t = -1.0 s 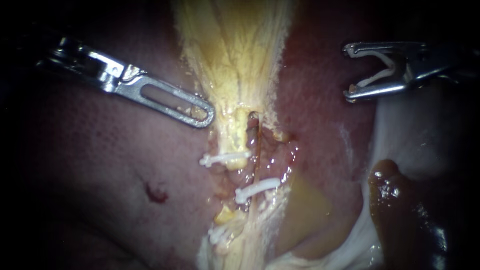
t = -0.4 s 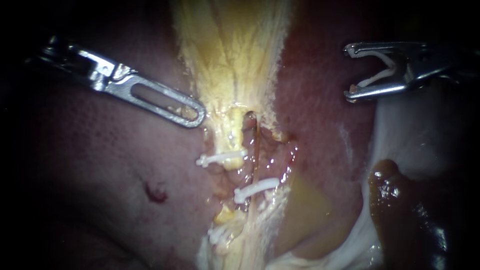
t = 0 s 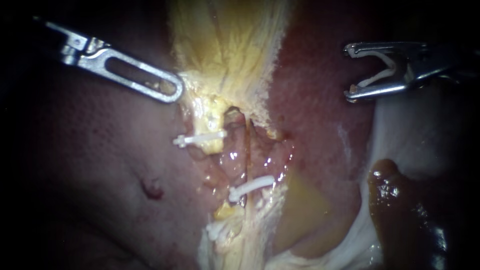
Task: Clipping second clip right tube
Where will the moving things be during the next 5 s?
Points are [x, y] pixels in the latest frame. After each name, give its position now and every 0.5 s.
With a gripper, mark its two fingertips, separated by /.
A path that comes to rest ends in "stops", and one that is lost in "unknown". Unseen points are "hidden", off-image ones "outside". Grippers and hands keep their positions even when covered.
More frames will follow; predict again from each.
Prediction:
white surgical clip: [373, 69] [373, 69] [368, 90] [341, 129] [302, 151] [276, 161] [264, 166] [255, 171] [248, 176] [245, 187] [245, 197]
left gripper: [181, 92]/[181, 87] [171, 83]/[170, 78] [171, 83]/[170, 79] stops
right gripper: [345, 49]/[347, 97] [346, 49]/[347, 97] [341, 73]/[343, 119] [313, 111]/[316, 155] [278, 133]/[276, 175] [254, 145]/[248, 185] [243, 151]/[238, 189] [233, 157]/[230, 195] [226, 163]/[224, 201] [221, 174]/[224, 212] [216, 186]/[225, 223]

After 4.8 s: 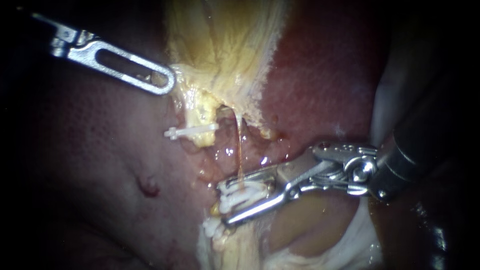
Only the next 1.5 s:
white surgical clip: [245, 197] [245, 197] [241, 192] [238, 186]
right gripper: [217, 185]/[225, 223] [216, 186]/[226, 223] [213, 185]/[220, 211] [210, 185]/[214, 199]

